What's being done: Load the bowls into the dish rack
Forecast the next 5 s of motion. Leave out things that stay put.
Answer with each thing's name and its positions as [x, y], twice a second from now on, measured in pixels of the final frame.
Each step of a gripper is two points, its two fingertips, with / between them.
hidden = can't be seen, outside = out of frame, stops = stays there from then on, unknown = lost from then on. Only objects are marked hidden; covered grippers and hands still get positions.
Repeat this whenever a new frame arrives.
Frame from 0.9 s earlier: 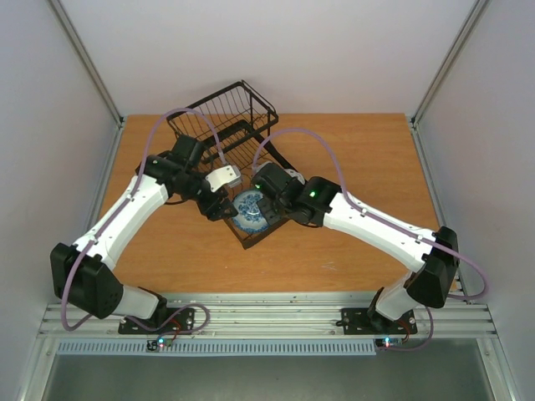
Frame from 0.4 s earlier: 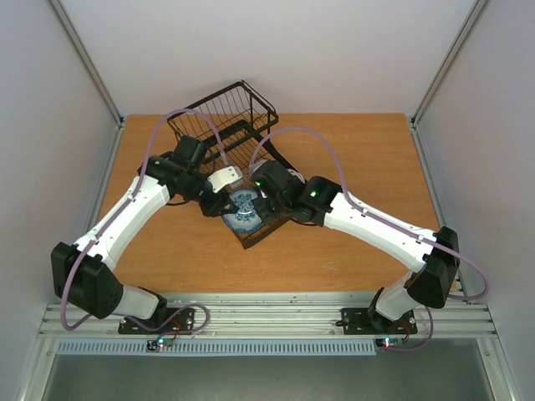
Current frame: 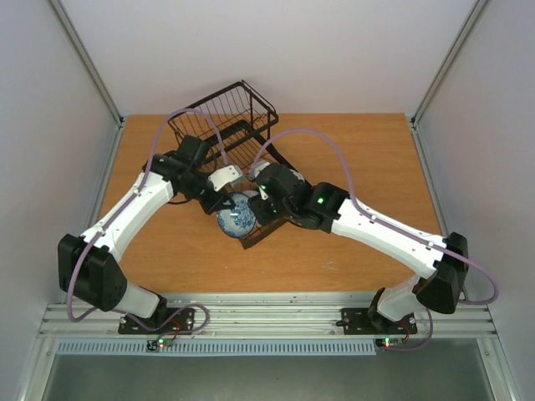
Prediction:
blue and white patterned bowl: [237, 215] [236, 220] [225, 221] [226, 220] [227, 218] [227, 214] [228, 213] [229, 216] stops
robot's right gripper: [242, 200]/[255, 190] [237, 225]/[251, 210] [229, 228]/[240, 214] [227, 229]/[242, 213] [229, 229]/[246, 213] [234, 225]/[241, 219] [234, 232]/[243, 221] [233, 229]/[251, 210] [226, 224]/[245, 203] [223, 225]/[239, 205] [222, 225]/[238, 207]

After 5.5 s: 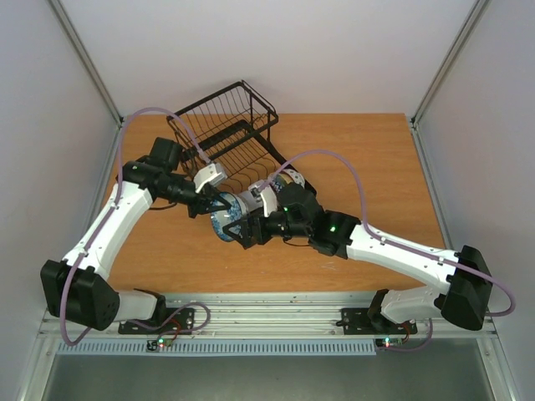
blue and white patterned bowl: [228, 216] [230, 216] [235, 218] [247, 203] [249, 206] [249, 209] [247, 212] [247, 212] [247, 212] hidden [247, 212]
robot's left gripper: [231, 204]/[232, 205] [232, 203]/[232, 204] [231, 193]/[234, 208] [205, 166]/[225, 188] [178, 151]/[206, 167] [178, 152]/[207, 168] [178, 152]/[206, 168] [178, 152]/[206, 168] [178, 152]/[207, 168] [181, 153]/[208, 169] [163, 158]/[189, 171]
robot's right gripper: [220, 230]/[237, 214] [228, 225]/[241, 213] [232, 224]/[244, 213] [236, 210]/[253, 197] [234, 229]/[250, 213] [231, 229]/[245, 213] [234, 231]/[245, 215] [231, 227]/[243, 211] [229, 231]/[248, 207] [224, 220]/[248, 194] [248, 222]/[277, 200]

